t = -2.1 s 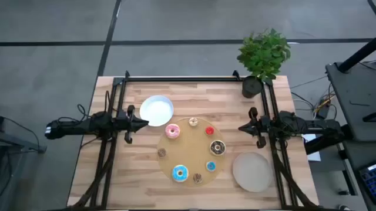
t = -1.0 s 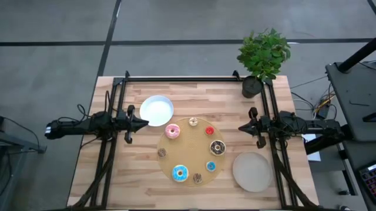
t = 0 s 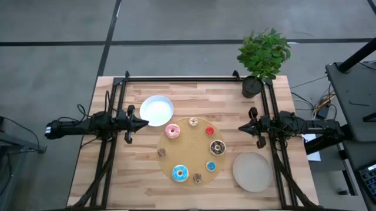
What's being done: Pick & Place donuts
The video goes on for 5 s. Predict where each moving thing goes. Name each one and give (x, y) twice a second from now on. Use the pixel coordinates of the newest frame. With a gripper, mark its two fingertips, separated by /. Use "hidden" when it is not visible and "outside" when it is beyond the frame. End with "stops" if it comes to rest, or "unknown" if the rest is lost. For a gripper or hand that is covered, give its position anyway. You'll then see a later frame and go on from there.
robot's left gripper: (149, 124)/(149, 124) (149, 124)/(149, 124) (149, 124)/(149, 124) (149, 124)/(149, 124) (149, 124)/(149, 124) (145, 119)/(145, 119) (127, 107)/(127, 107) (115, 97)/(115, 97) (114, 90)/(114, 90) (134, 91)/(134, 91) (145, 97)/(145, 97)
robot's right gripper: (238, 129)/(238, 129) (238, 129)/(238, 129) (238, 129)/(238, 129) (238, 129)/(238, 129) (240, 127)/(240, 127) (243, 125)/(243, 125) (252, 111)/(252, 111) (274, 96)/(274, 96) (286, 86)/(286, 86) (266, 79)/(266, 79) (242, 85)/(242, 85)

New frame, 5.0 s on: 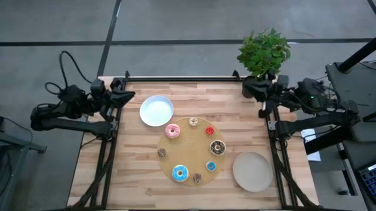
robot's left gripper: (145, 97)/(145, 97) (153, 102)/(153, 102) (157, 107)/(157, 107) stops
robot's right gripper: (242, 85)/(242, 85) (224, 94)/(224, 94) (212, 101)/(212, 101) (207, 105)/(207, 105) (206, 105)/(206, 105) (206, 105)/(206, 105) (206, 103)/(206, 103) (206, 99)/(206, 99) (206, 100)/(206, 100) (202, 104)/(202, 104) (195, 106)/(195, 106)

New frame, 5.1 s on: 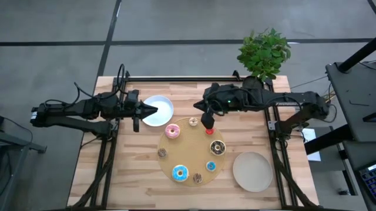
robot's right gripper: (194, 106)/(194, 106) (193, 107)/(193, 107) (194, 107)/(194, 107) (194, 109)/(195, 106) (194, 112)/(197, 106) (203, 127)/(205, 120) (216, 139)/(216, 132) (220, 145)/(220, 138) (224, 149)/(224, 142) (222, 146)/(223, 139) (221, 147)/(223, 138)

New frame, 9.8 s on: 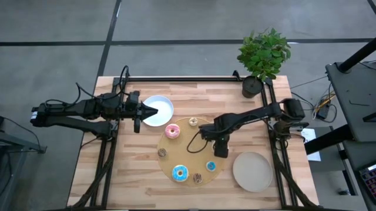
large chocolate striped donut: (219, 147) (220, 143) (225, 141) (235, 153) (243, 160) (248, 162) stops
robot's right gripper: (220, 145)/(220, 144) (219, 143)/(219, 141) (224, 141)/(225, 139) (235, 151)/(235, 149) (242, 160)/(243, 158) (250, 161)/(251, 160) (254, 160)/(255, 159) (253, 160)/(255, 159) (254, 159)/(255, 157) stops

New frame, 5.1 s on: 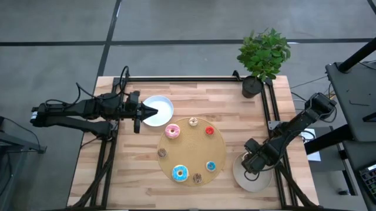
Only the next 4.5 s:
robot's right gripper: (252, 160)/(256, 156) (251, 161)/(256, 156) (249, 161)/(254, 156) (235, 154)/(239, 148) (217, 147)/(220, 140) (208, 136)/(212, 130) (205, 132)/(208, 126) (193, 127)/(196, 121) (182, 126)/(186, 120) (173, 126)/(176, 121)

